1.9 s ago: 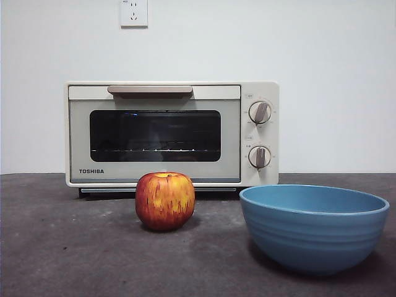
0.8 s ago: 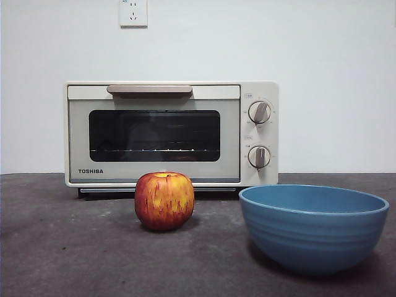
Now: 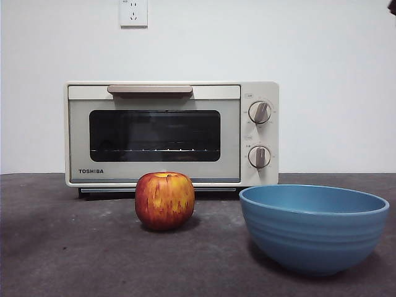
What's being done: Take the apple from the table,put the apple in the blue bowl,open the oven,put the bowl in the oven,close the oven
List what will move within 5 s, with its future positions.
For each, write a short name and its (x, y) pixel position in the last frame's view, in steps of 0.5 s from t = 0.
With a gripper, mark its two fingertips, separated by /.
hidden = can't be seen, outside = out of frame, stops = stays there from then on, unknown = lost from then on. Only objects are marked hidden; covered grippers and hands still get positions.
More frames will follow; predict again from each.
red and yellow apple: (165, 201) (165, 201) (165, 201) (165, 201) (165, 201) (173, 194) (227, 132) (289, 140) (309, 209) (307, 216) (308, 215)
left gripper: outside outside outside outside outside outside outside outside outside (42, 43)/(46, 38) (89, 49)/(92, 44)
right gripper: (371, 0)/(389, 9) (338, 0)/(367, 27) (230, 24)/(276, 70) (155, 122)/(208, 139) (132, 196)/(188, 194) (142, 209)/(196, 200) (194, 149)/(254, 136) (252, 160)/(318, 144) (272, 224)/(337, 209) (261, 136)/(318, 136) (347, 79)/(371, 89)

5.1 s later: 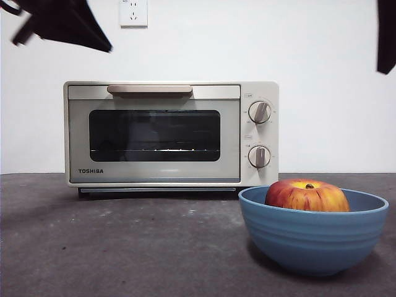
red and yellow apple: (308, 215) (308, 215) (308, 215) (308, 215) (308, 215) (308, 215) (308, 215) (306, 214) (257, 170) (189, 114) (184, 118)
blue bowl: (314, 228) (314, 228) (314, 228) (314, 228) (314, 228) (314, 228) (314, 228) (313, 227) (261, 184) (187, 125) (181, 125)
toaster oven door: (155, 134) (155, 134) (155, 134) (151, 136) (143, 171) (139, 194) stops
left gripper: (108, 51)/(111, 47) (130, 78)/(134, 74) (138, 86)/(142, 83) (146, 100)/(151, 97) (135, 132)/(141, 130) (126, 93)/(132, 90) (80, 51)/(86, 46) (27, 46)/(34, 40) (20, 52)/(28, 46) (18, 59)/(26, 52) (18, 59)/(26, 52)
right gripper: (384, 72)/(395, 84) outside outside outside outside (357, 171)/(395, 179) (354, 195)/(390, 203) (352, 219)/(376, 224) (302, 180)/(311, 183) (224, 127)/(230, 130) (208, 129)/(214, 133)

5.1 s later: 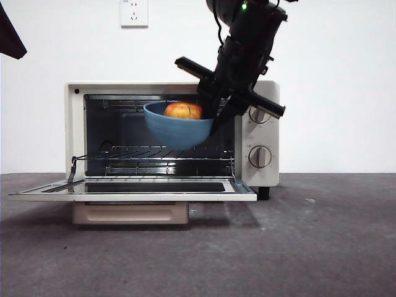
red and yellow apple: (183, 119) (183, 126) (173, 129) (173, 129) (173, 129) (173, 129) (173, 129) (173, 129) hidden hidden hidden
blue bowl: (179, 125) (180, 132) (170, 136) (169, 136) (169, 136) (169, 136) (169, 136) (169, 136) (173, 126) (175, 132) (175, 132)
toaster oven door: (139, 194) (139, 194) (139, 194) (139, 194) (139, 194) (139, 194) (139, 194) (139, 190) (150, 134) (155, 134) (155, 134)
left gripper: (19, 59)/(27, 52) (17, 61)/(25, 54) (15, 62)/(23, 55) (14, 63)/(22, 56) (11, 87)/(18, 80) (8, 117)/(14, 111) (21, 173)/(26, 168) (41, 209)/(46, 203) (81, 140)/(84, 137) (81, 124)/(82, 119) (73, 86)/(76, 82)
right gripper: (205, 130)/(210, 134) (205, 136)/(211, 139) (199, 131)/(210, 138) (198, 120)/(210, 127) outside outside outside outside outside outside outside

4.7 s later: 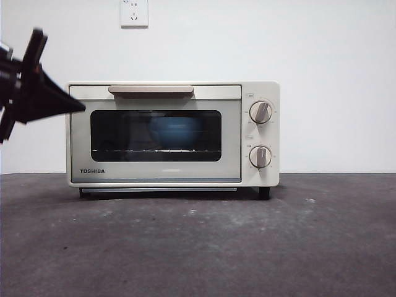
left gripper: (84, 111)/(85, 107) (67, 71)/(69, 66) (29, 35)/(33, 29) (8, 21)/(13, 13) (7, 19)/(12, 12) outside outside outside outside outside outside

